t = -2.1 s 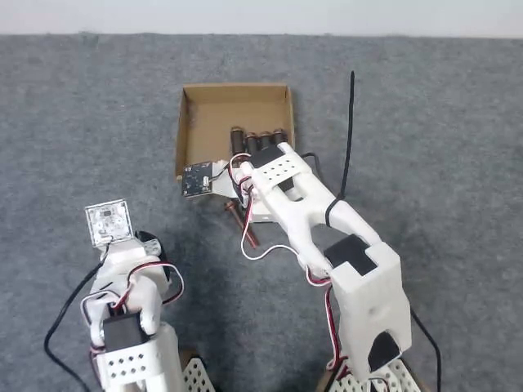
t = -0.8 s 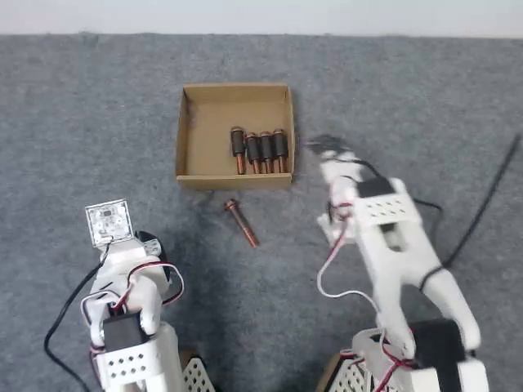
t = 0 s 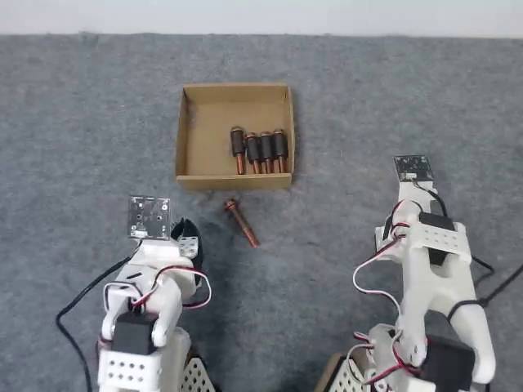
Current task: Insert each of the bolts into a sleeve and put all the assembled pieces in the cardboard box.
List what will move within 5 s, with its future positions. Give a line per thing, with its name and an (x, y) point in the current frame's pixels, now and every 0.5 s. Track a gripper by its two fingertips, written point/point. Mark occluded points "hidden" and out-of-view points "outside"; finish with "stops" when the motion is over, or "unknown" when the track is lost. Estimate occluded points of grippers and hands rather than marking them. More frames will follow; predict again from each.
copper bolt: (241, 223) (241, 223) (241, 223) (241, 223) (241, 223) (239, 225) (235, 229) (231, 231) hidden hidden (149, 217)
left gripper: (178, 220)/(184, 218) (174, 208)/(180, 207) (179, 192)/(188, 192) (224, 208)/(242, 206) (227, 218)/(249, 211) (229, 218)/(244, 214) (229, 219)/(238, 218) (224, 220)/(233, 219) (190, 215)/(199, 214) (160, 211)/(169, 209) (145, 209)/(154, 206)
right gripper: (391, 230)/(406, 230) (391, 231)/(406, 231) (391, 233)/(405, 233) (391, 233)/(405, 233) (391, 233)/(405, 233) (391, 233)/(405, 233) (391, 233)/(405, 233) (391, 233)/(405, 233) (391, 233)/(405, 233) (366, 212)/(380, 210) (325, 177)/(339, 172)

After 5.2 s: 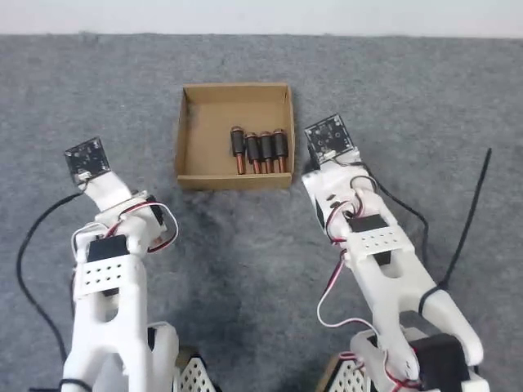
copper bolt: (149, 217) (149, 217) (148, 214) (147, 212) (147, 212) (147, 212) (147, 212) (154, 191) (185, 176) (222, 163) (243, 165)
black sleeve: hidden (288, 123) (265, 122) (260, 147) (268, 181) (273, 202) (262, 214) stops
left gripper: (139, 208)/(148, 204) (139, 208)/(148, 204) (137, 203)/(147, 199) (136, 200)/(146, 195) (136, 200)/(146, 195) (136, 200)/(146, 195) (136, 200)/(146, 195) (144, 179)/(153, 174) (177, 163)/(189, 160) (217, 150)/(230, 150) (239, 153)/(253, 154)
right gripper: (308, 163)/(322, 157) (281, 129)/(297, 122) (258, 128)/(273, 121) (251, 154)/(267, 147) (259, 187)/(276, 179) (264, 206)/(282, 198) (254, 219)/(270, 208) (251, 216)/(269, 207) stops

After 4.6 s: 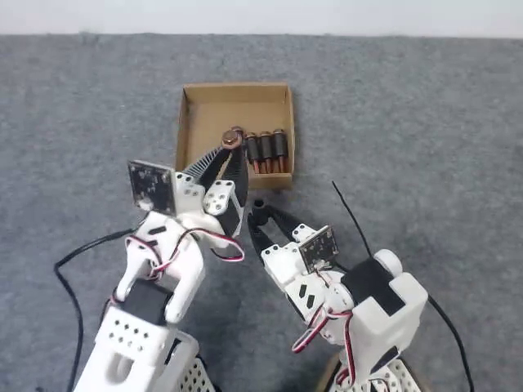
copper bolt: (230, 160) (247, 166) (254, 181) (253, 180) (252, 178) (256, 184) (258, 198) (259, 208) (261, 214) stops
left gripper: (225, 147)/(239, 148) (243, 154)/(257, 156) (249, 171)/(262, 174) (247, 169)/(260, 171) (244, 167)/(258, 169) (248, 173)/(261, 175) (251, 187)/(264, 189) (252, 197)/(265, 200) (253, 201)/(279, 211) (246, 200)/(286, 217) (239, 196)/(279, 212)

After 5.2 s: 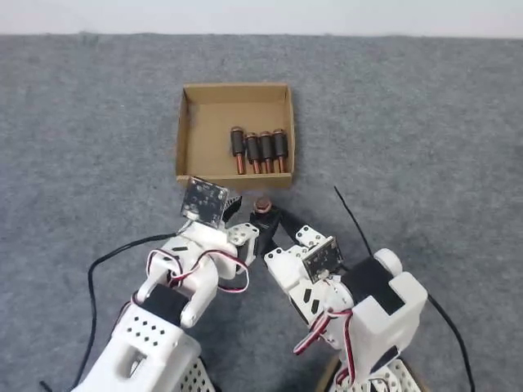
copper bolt: (261, 216) (261, 216) (261, 216) (261, 216) (261, 216) (261, 215) (257, 210) (240, 165) (235, 155) (230, 145) (226, 145)
black sleeve: (261, 215) (261, 215) (261, 215) (261, 215) (261, 215) (261, 214) (257, 208) (239, 163) (234, 151) (228, 140) (224, 139)
left gripper: (241, 197)/(281, 212) (249, 181)/(291, 196) (239, 179)/(283, 190) (166, 165)/(176, 166) (112, 170)/(117, 169) (134, 200)/(139, 199) (157, 228)/(163, 227) stops
right gripper: (252, 215)/(271, 207) (252, 215)/(271, 207) (252, 215)/(271, 207) (252, 215)/(271, 207) (252, 215)/(271, 207) (251, 215)/(270, 207) (247, 207)/(266, 199) (230, 163)/(248, 155) (225, 154)/(242, 147) (220, 146)/(236, 138) (217, 145)/(233, 138)

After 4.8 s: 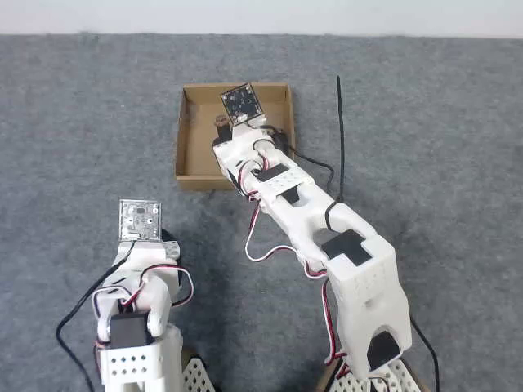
copper bolt: (226, 139) (226, 154) hidden (228, 154) stops
black sleeve: (225, 133) (224, 149) hidden (225, 149) stops
left gripper: (157, 230)/(163, 229) (157, 230)/(163, 229) (157, 230)/(163, 229) (157, 230)/(163, 229) (157, 230)/(163, 229) (157, 230)/(163, 229) (157, 231)/(163, 230) (157, 231)/(163, 230) (158, 237)/(164, 236) (160, 244)/(166, 243) (162, 251)/(168, 250)
right gripper: (217, 140)/(233, 133) (216, 153)/(232, 145) (221, 129)/(240, 122) (279, 114)/(298, 109) (339, 130)/(355, 128) (371, 175)/(387, 175) (366, 212)/(381, 212) (361, 249)/(375, 248) (360, 260)/(374, 259) (360, 264)/(373, 262) (360, 268)/(373, 266)

